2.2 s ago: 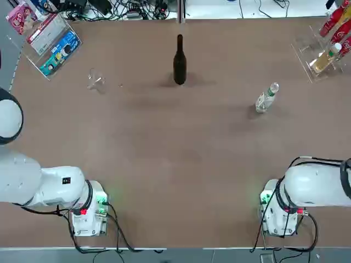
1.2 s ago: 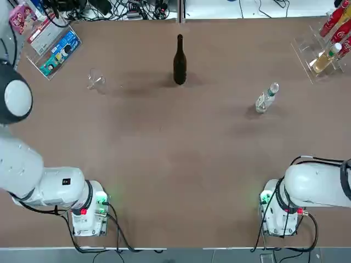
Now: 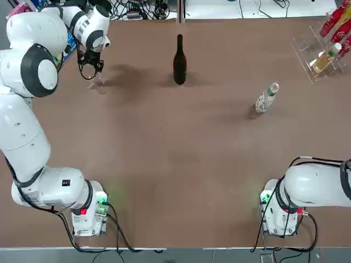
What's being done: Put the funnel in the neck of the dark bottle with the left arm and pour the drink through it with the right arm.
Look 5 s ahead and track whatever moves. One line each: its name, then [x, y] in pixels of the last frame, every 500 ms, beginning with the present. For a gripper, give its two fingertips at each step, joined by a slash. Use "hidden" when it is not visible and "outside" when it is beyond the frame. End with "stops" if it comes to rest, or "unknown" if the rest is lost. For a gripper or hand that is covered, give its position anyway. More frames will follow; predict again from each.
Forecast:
clear funnel: [97, 82] [98, 79] [103, 60] [119, 28] [144, 13] [167, 10] [176, 16] [176, 19] [178, 21] [179, 24] [179, 24]
left gripper: [97, 74]/[83, 71] [94, 71]/[88, 70] [97, 53]/[93, 53] [111, 24]/[107, 25] [135, 11]/[132, 12] [157, 10]/[154, 11] [167, 17]/[163, 20] [168, 20]/[165, 23] [169, 22]/[165, 24] [170, 24]/[163, 25] [163, 19]/[152, 21]
right gripper: outside outside [307, 8]/[330, 6] [307, 8]/[330, 6] [309, 11]/[331, 9] [312, 20]/[332, 18] [318, 40]/[329, 40] [319, 56]/[327, 55] [313, 65]/[316, 68] [308, 71]/[308, 84] [291, 81]/[294, 98]

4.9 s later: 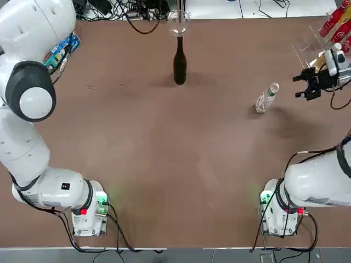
clear plastic drink bottle: [266, 99] [266, 99] [266, 99] [266, 99] [266, 99] [266, 99] [266, 98] [264, 92] [265, 68] [263, 45] [250, 26]
left gripper: [167, 17]/[157, 21] [146, 25]/[134, 20] [145, 35]/[138, 32] [152, 45]/[149, 48] [163, 40]/[163, 54] [173, 32]/[172, 47] [180, 26]/[178, 41] [183, 25]/[180, 40] [184, 26]/[181, 40] [184, 28]/[182, 40] [184, 29]/[183, 40]
right gripper: [293, 79]/[296, 95] [283, 89]/[286, 107] [277, 91]/[281, 108] [272, 90]/[275, 107] [269, 91]/[270, 107] [265, 93]/[266, 107] [263, 94]/[263, 103] [263, 89]/[263, 96] [262, 66]/[262, 74] [259, 43]/[260, 50] [246, 24]/[246, 29]

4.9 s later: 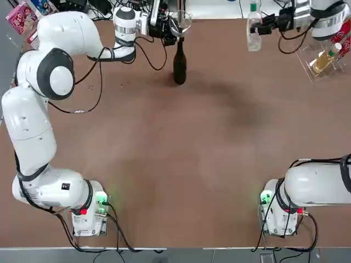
clear plastic drink bottle: [254, 26] [232, 23] [219, 32] [207, 35] [196, 36] [188, 40] [182, 44] [178, 47] [175, 47] [175, 46] [179, 45]
right gripper: [251, 25]/[251, 31] [228, 19]/[228, 24] [214, 29]/[214, 35] [201, 29]/[201, 36] [189, 24]/[188, 30] [181, 28]/[187, 35] [175, 34]/[188, 41] [173, 38]/[187, 45] [171, 38]/[185, 46] [171, 38]/[185, 46] [174, 37]/[188, 42]

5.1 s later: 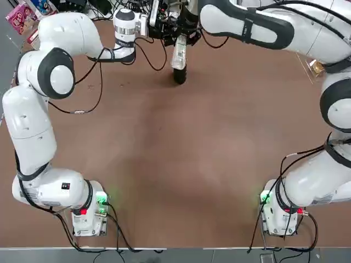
clear plastic drink bottle: [180, 45] [198, 32] [228, 15] [255, 7] [268, 17] [271, 40] [273, 62] [265, 87] [262, 98] stops
left gripper: [184, 30]/[183, 39] [184, 29]/[183, 39] [183, 25]/[178, 44] [170, 27]/[164, 46] [156, 25]/[149, 44] outside outside outside outside outside outside
right gripper: [174, 37]/[189, 41] [189, 27]/[204, 25] [219, 11]/[233, 7] [247, 6]/[258, 0] [263, 18]/[268, 12] [267, 39]/[269, 41] [271, 60]/[270, 70] [264, 84]/[263, 93] [261, 95]/[260, 103] stops

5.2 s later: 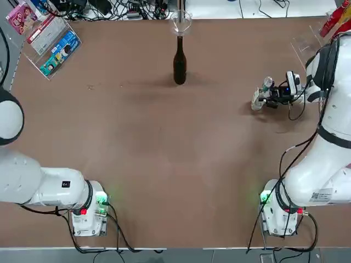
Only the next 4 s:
right gripper: [259, 91]/[259, 100] [261, 91]/[260, 102] [262, 91]/[262, 103] [269, 86]/[269, 100] [280, 79]/[282, 93] [293, 68]/[295, 83] [310, 46]/[314, 56] [311, 29]/[324, 29] [302, 18]/[321, 19]

